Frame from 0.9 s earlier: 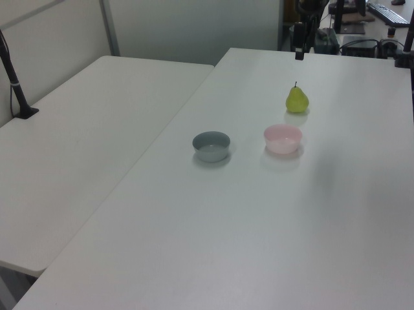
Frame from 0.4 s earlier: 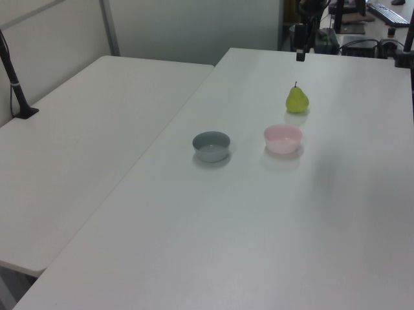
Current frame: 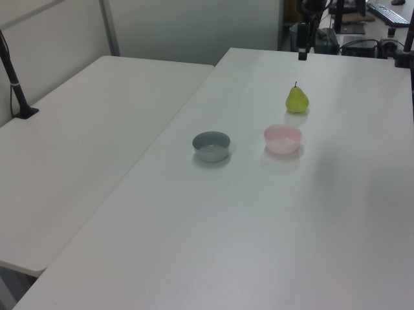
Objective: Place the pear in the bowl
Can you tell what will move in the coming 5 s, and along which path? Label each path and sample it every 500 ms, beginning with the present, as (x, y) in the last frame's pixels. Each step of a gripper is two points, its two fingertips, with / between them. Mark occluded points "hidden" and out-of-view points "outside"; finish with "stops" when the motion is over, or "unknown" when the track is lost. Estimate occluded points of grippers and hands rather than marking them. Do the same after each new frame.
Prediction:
green pear: (297, 101) (297, 101) (297, 101) (297, 101) (296, 101) (296, 100) (298, 82) (298, 62) (288, 68) (283, 89) (284, 111)
gripper: (310, 47)/(303, 59) (313, 49)/(307, 61) (309, 66)/(303, 78) (305, 85)/(300, 99) (301, 95)/(296, 108) (299, 98)/(296, 110) (301, 84)/(297, 95) (304, 56)/(298, 66) (291, 67)/(285, 78) (286, 86)/(279, 98) (287, 112)/(281, 125)

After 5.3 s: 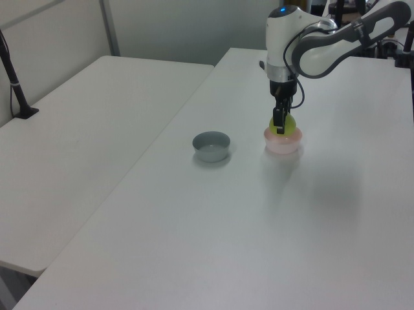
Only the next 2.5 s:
green pear: (283, 124) (284, 130) (285, 135) stops
gripper: (286, 120)/(281, 133) (287, 125)/(282, 139) (288, 123)/(281, 140) (285, 118)/(278, 134) (288, 83)/(280, 99) (304, 53)/(295, 68)

